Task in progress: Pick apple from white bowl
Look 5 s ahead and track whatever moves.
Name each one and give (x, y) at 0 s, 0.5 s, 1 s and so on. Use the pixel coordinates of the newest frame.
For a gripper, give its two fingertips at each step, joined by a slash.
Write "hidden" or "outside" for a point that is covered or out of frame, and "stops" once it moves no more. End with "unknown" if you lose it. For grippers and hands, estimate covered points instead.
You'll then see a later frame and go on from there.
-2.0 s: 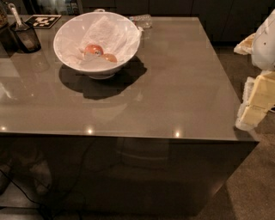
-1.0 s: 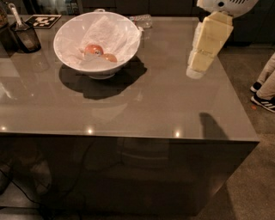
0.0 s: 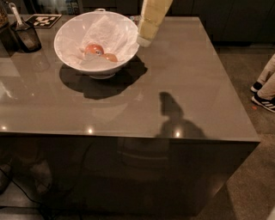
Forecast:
robot gripper with yellow fingers: (143, 44)/(160, 0) (134, 38)/(152, 0) (118, 27)/(140, 0) (111, 28)/(134, 0) (98, 31)/(124, 0) (96, 35)/(122, 5) (98, 48)/(124, 18) (99, 51)/(124, 23) (98, 55)/(126, 28) (99, 59)/(127, 34) (100, 61)/(129, 38)

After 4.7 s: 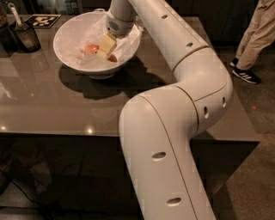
robot gripper with yellow fingers: (99, 60)/(128, 36) (101, 62)/(130, 39) (99, 63)/(129, 40) (97, 64)/(126, 41) (96, 64)/(125, 42) (94, 66)/(122, 45) (98, 66)/(116, 51) (103, 65)/(111, 57) (103, 64)/(110, 57) (102, 63)/(108, 57) (101, 62)/(107, 56)

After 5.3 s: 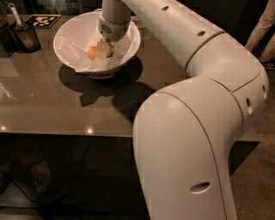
robot gripper with yellow fingers: (101, 62)/(107, 56) (100, 59)/(106, 53) (97, 50)/(103, 44) (99, 52)/(105, 46) (100, 54)/(106, 48) (100, 55)/(106, 49) (100, 55)/(107, 49) (99, 56)/(110, 47) (95, 58)/(118, 41) (92, 59)/(123, 37) (91, 59)/(122, 38)

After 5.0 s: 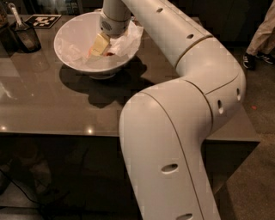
red-yellow apple: (107, 60) hidden hidden hidden hidden hidden hidden hidden hidden (104, 57) (104, 54)
robot gripper with yellow fingers: (91, 59)/(122, 38) (89, 63)/(120, 43) (89, 64)/(119, 45) (91, 65)/(117, 48) (93, 66)/(116, 50) (95, 67)/(115, 53) (98, 68)/(116, 55) (99, 68)/(116, 56) (98, 67)/(114, 55) (96, 65)/(111, 53) (94, 61)/(109, 49)

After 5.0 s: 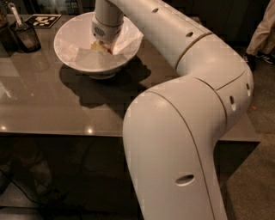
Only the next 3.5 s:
red-yellow apple: (104, 54) (103, 51) (101, 44) (95, 35) (92, 33) (88, 33) stops
robot gripper with yellow fingers: (94, 61)/(109, 49) (93, 57)/(107, 46) (91, 51)/(106, 40) (86, 42)/(100, 30) (82, 40)/(98, 28) (79, 40)/(94, 28) stops

